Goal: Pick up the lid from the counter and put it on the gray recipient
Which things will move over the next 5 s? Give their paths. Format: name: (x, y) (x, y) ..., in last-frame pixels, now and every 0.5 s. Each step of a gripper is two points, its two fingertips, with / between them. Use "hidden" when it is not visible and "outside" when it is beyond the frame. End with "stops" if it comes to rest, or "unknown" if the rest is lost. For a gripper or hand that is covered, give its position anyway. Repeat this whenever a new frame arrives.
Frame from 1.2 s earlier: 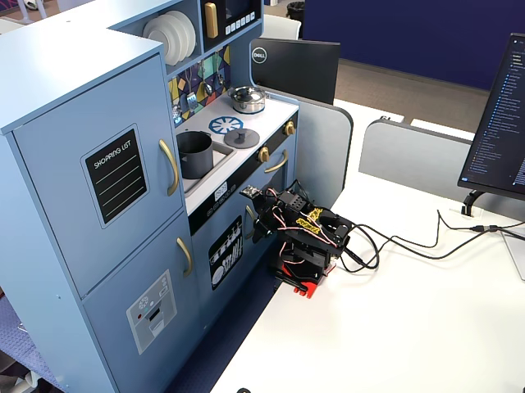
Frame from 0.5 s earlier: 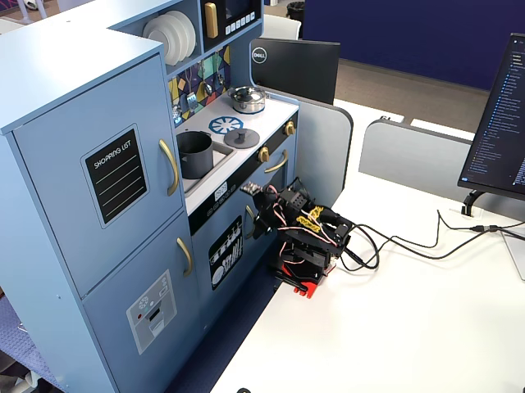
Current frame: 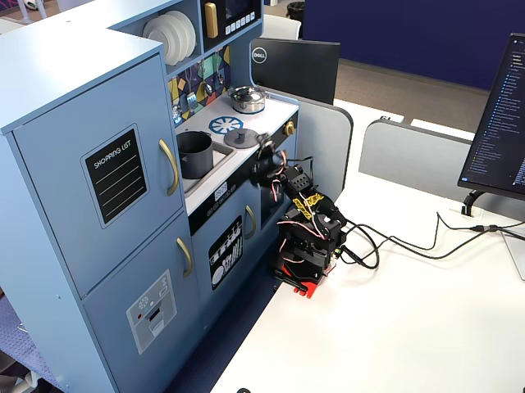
gray pot lid: (241, 138) (241, 138) (241, 138) (241, 138) (240, 136) (229, 126) (204, 121) (192, 133) (191, 139) stops
black robot gripper: (251, 179)/(255, 174) (240, 133)/(257, 129) (236, 134)/(252, 130) (231, 132)/(247, 129) (231, 133)/(240, 130) (222, 124)/(228, 121) (197, 120)/(203, 116) (184, 131)/(190, 127) (182, 138)/(188, 133) stops

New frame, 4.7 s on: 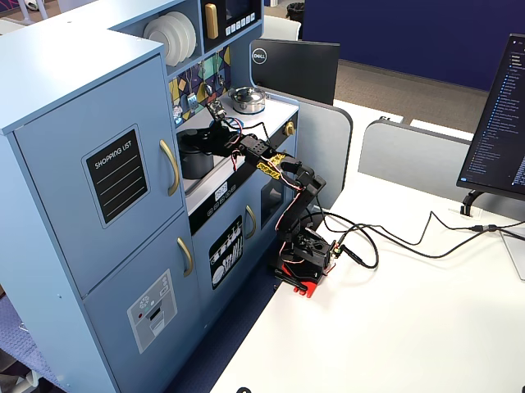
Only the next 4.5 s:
black robot gripper: (184, 138)/(189, 134) (184, 139)/(189, 135) (184, 139)/(189, 135) (182, 141)/(190, 135) (184, 143)/(198, 134) (200, 159)/(212, 151) (229, 206)/(236, 212) (244, 230)/(247, 238) (248, 238)/(251, 241) (251, 245)/(253, 243)

